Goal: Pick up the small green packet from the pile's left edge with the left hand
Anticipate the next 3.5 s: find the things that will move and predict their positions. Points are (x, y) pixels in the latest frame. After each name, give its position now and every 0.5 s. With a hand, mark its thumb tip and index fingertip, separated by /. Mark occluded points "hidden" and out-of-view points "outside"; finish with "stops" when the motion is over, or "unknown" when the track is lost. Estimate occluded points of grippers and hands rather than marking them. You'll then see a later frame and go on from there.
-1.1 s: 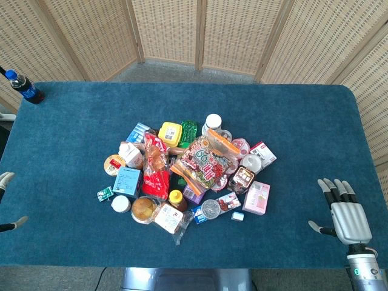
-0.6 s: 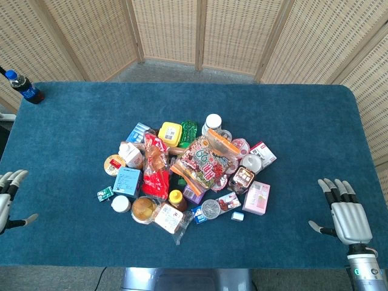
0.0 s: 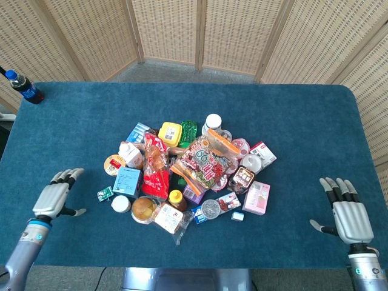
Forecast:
small green packet: (105, 194) (105, 194) (105, 194) (105, 194) (103, 195) (101, 194) (98, 185) (92, 169)
left robot hand: (85, 210)/(83, 170) (103, 208)/(102, 169) (110, 207)/(109, 170) (111, 206)/(112, 173) (110, 204)/(112, 174) (108, 201)/(109, 173) (106, 192)/(105, 162) (100, 176)/(98, 144)

